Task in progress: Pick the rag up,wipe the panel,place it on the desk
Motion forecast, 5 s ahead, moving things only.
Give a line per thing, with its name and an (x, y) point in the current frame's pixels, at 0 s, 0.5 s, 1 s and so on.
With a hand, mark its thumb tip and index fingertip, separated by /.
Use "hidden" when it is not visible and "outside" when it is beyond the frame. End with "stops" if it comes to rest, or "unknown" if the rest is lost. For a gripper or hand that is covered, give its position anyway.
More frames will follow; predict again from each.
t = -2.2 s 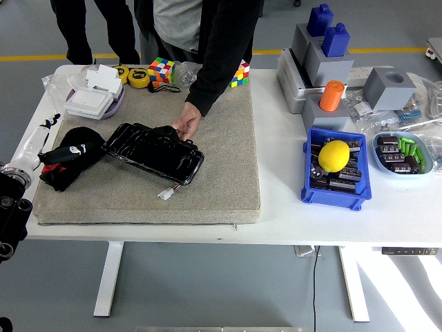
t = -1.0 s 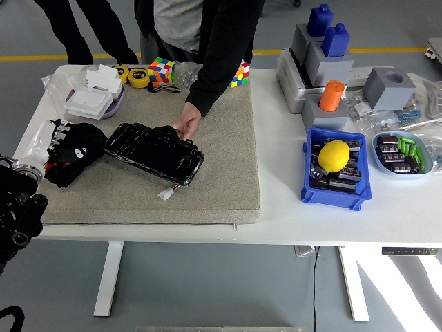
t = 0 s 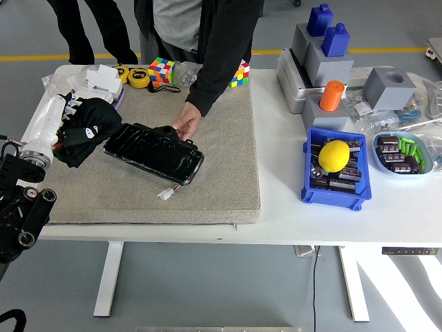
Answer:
black rag with red patch: (86, 131) (97, 134) (102, 138) (123, 147) (157, 160) (181, 167) (174, 158) (146, 144) (112, 136) (107, 135) (142, 142)
left robot hand: (99, 129)/(84, 102) (110, 132)/(95, 105) (115, 136)/(101, 109) (136, 146)/(125, 118) (172, 161)/(165, 132) (198, 169)/(193, 139) (190, 159)/(184, 130) (160, 144)/(150, 117) (125, 133)/(110, 107) (119, 133)/(104, 107) (155, 142)/(144, 115)

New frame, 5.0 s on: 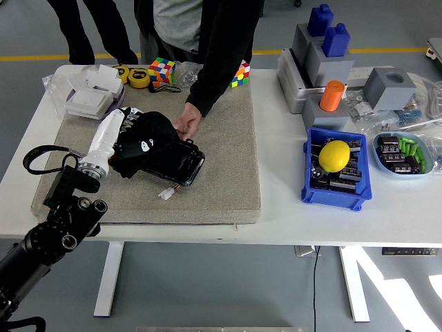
black rag with red patch: (142, 142) (175, 158) (181, 160) (150, 145) (116, 134) (113, 134) (144, 146) (177, 160) (172, 156) (141, 143) (106, 131)
left robot hand: (155, 142)/(144, 115) (190, 160)/(183, 130) (196, 162)/(190, 133) (163, 144)/(152, 117) (128, 132)/(113, 106) (126, 132)/(110, 107) (158, 145)/(146, 118) (192, 161)/(185, 132) (186, 156)/(178, 127) (153, 142)/(141, 114) (118, 129)/(102, 104)

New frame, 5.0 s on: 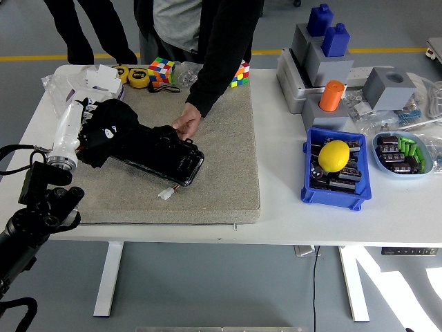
black rag with red patch: (106, 131) (72, 136) (71, 154) stops
left robot hand: (118, 129)/(102, 104) (84, 131)/(64, 110) (82, 149)/(64, 129) (93, 144)/(53, 115) (61, 106)/(40, 103) (41, 100)/(31, 102) (34, 97)/(26, 98) (32, 91)/(25, 92) (31, 85)/(24, 86) (32, 80)/(25, 81) (28, 77)/(21, 79)

